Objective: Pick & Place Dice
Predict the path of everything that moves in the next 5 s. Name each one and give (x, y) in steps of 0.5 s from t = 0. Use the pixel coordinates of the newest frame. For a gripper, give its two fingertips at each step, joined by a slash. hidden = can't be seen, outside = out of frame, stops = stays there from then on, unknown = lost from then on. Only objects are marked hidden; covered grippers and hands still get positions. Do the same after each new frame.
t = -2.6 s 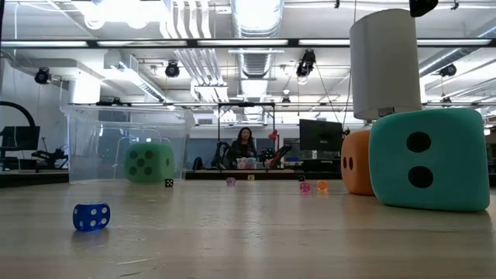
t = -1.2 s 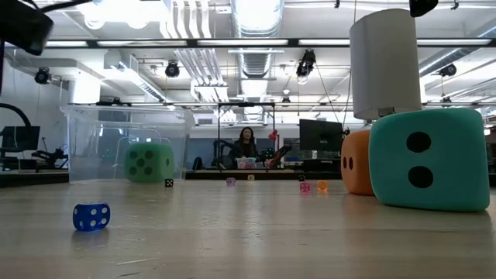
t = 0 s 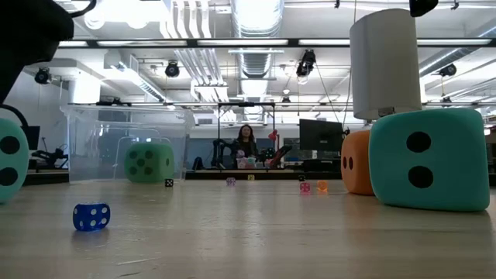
large teal foam die: (2, 161) (2, 161) (2, 161) (2, 161) (2, 161) (3, 161) (3, 161) (4, 161) (11, 154) (50, 112) (97, 63)
robot's left gripper: outside outside outside outside outside outside outside outside outside outside/(53, 78) (71, 57)/(126, 38)

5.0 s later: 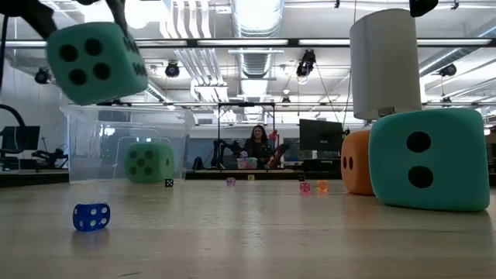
large teal foam die: (97, 63) (107, 65) (116, 67) (121, 81) (118, 108) (115, 121) (118, 124) stops
robot's left gripper: (71, 57)/(126, 38) (114, 50)/(153, 35) (107, 54)/(139, 48) (105, 73)/(135, 73) (102, 97)/(132, 100) (101, 111)/(132, 114) (103, 113)/(134, 115) (106, 113)/(137, 115) (106, 114)/(137, 115) (105, 115)/(137, 117) (102, 117)/(135, 118)
robot's right gripper: outside outside outside outside outside outside (385, 5)/(385, 5) stops

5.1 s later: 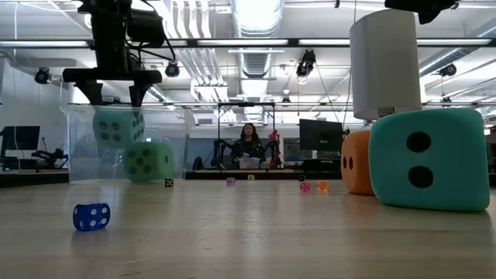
large teal foam die: (119, 126) (111, 124) (113, 127) (117, 126) (116, 126) (114, 126) (113, 127) (113, 128) (112, 127) (110, 122) (109, 115)
robot's left gripper: (103, 116)/(137, 117) (94, 112)/(128, 115) (99, 116)/(133, 117) (102, 116)/(134, 117) (102, 116)/(135, 117) (99, 116)/(133, 117) (96, 117)/(132, 118) (97, 117)/(132, 118) (96, 118)/(131, 117) (95, 109)/(131, 108) (91, 105)/(128, 102)

